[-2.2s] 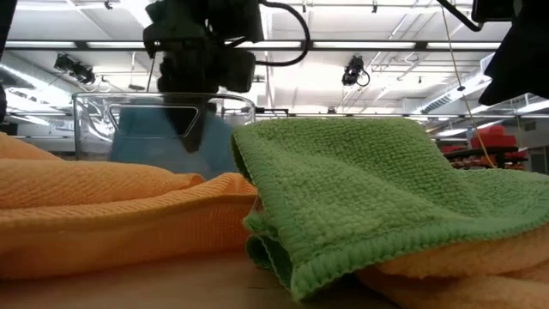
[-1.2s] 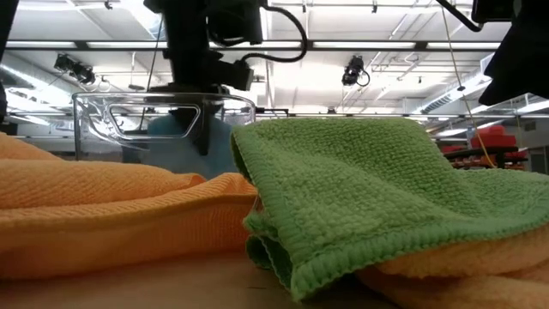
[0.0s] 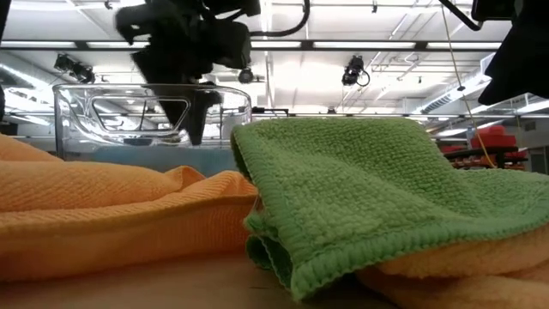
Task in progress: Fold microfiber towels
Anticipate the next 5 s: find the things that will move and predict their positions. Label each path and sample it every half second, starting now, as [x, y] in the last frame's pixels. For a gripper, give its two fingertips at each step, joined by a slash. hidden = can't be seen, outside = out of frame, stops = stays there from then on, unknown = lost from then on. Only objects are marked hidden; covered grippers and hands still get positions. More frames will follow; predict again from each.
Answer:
clear plastic bin: [154, 149] [154, 149] [154, 149] [154, 149] [154, 149] [154, 149] [169, 151] [178, 152] [178, 152] [179, 152] [184, 153]
folded blue towel: [168, 174] [168, 174] [168, 174] [170, 173] [177, 161] [170, 178] [181, 180] [189, 179] stops
robot's left gripper: [198, 145]/[182, 129] [211, 154]/[201, 136] [211, 171]/[204, 159] [211, 158]/[210, 157] [204, 122]/[203, 121] [213, 176]/[212, 176] [226, 193]/[224, 193] [259, 160]/[255, 157] [215, 162]/[209, 154] [205, 181]/[200, 176] [214, 178]/[212, 175]
robot's right gripper: [487, 80]/[481, 104] [486, 79]/[480, 104] [480, 79]/[476, 104] [480, 79]/[476, 104] [480, 79]/[476, 104] [478, 75]/[475, 101] stops

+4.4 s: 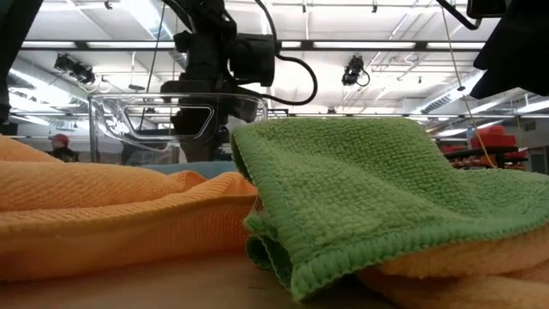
robot's left gripper: [203, 181]/[198, 176] [212, 179]/[210, 175] [213, 179]/[212, 177] [215, 180]/[213, 179] [205, 185]/[202, 185] [213, 185]/[211, 185] [212, 185]/[211, 185] [220, 160]/[220, 160] [200, 181]/[200, 181] [215, 183]/[215, 183] [224, 167]/[217, 168]

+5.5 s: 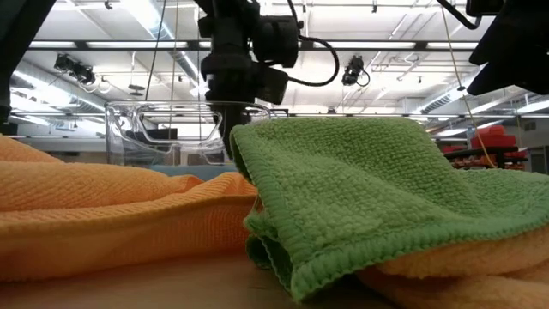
robot's left gripper: [232, 159]/[230, 151] [224, 156]/[218, 147] [214, 101]/[209, 97] [199, 113]/[196, 111] [201, 155]/[199, 152] [222, 152]/[220, 149] [220, 171]/[218, 167] [216, 180]/[216, 177] [208, 187]/[207, 187] [205, 178]/[204, 174] [200, 161]/[198, 157]
robot's right gripper: [471, 67]/[470, 95] [466, 65]/[463, 92] [430, 25]/[425, 54] outside/[331, 19] [265, 34]/[270, 50] [264, 70]/[269, 83] [253, 83]/[258, 93] [258, 105]/[263, 112] [261, 108]/[266, 116] stops

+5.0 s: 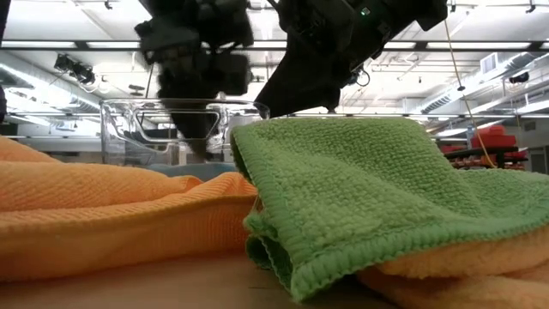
robot's left gripper: [200, 161]/[198, 157] [184, 202]/[182, 201] [196, 195]/[195, 195] [195, 191]/[194, 191] [197, 193]/[196, 193] [198, 192]/[198, 193] [196, 193]/[195, 193] [198, 159]/[198, 159] [184, 111]/[184, 110] [188, 74]/[188, 71] [220, 3]/outside
robot's right gripper: [261, 108]/[267, 117] [260, 106]/[265, 115] [253, 94]/[259, 104] [257, 105]/[262, 114] [264, 111]/[267, 121] [264, 112]/[268, 122] [264, 112]/[268, 122] [264, 112]/[268, 122] [277, 62]/[279, 76] [312, 31]/[310, 48] outside/[330, 13]

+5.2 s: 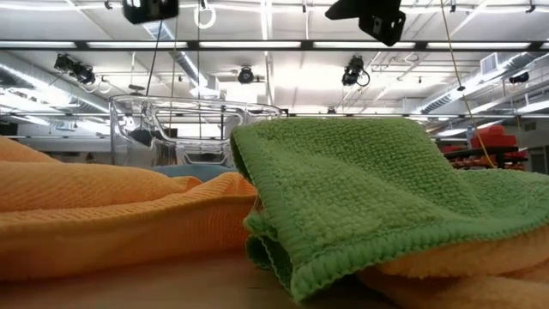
robot's left gripper: outside outside outside outside outside outside outside [272, 37]/[274, 35] [278, 42]/[279, 40] [258, 32]/[258, 29] [255, 35]/[256, 31]
robot's right gripper: outside/[331, 22] outside/[344, 12] outside outside outside outside [355, 38]/[366, 54] [345, 95]/[353, 105] [328, 155]/[336, 165] [325, 178]/[335, 186] [324, 192]/[335, 198]

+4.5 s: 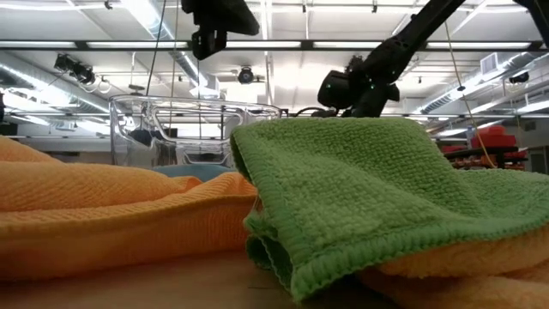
loose blue towel: hidden hidden hidden hidden [296, 140] [322, 108] [333, 120] [329, 122] stops
robot's left gripper: [258, 32]/[258, 29] [255, 35]/[256, 31] [256, 34]/[256, 32] [254, 40]/[254, 39] [261, 54]/[262, 51] outside [295, 36]/[302, 17] [295, 54]/[305, 44] [290, 70]/[305, 62] [290, 96]/[315, 91] [304, 97]/[320, 94]
robot's right gripper: [325, 178]/[335, 186] [324, 192]/[335, 198] [325, 195]/[325, 195] [311, 151]/[311, 151] [313, 70]/[313, 70] outside [349, 23]/[348, 24] [342, 29]/[342, 29] [336, 28]/[336, 28] stops

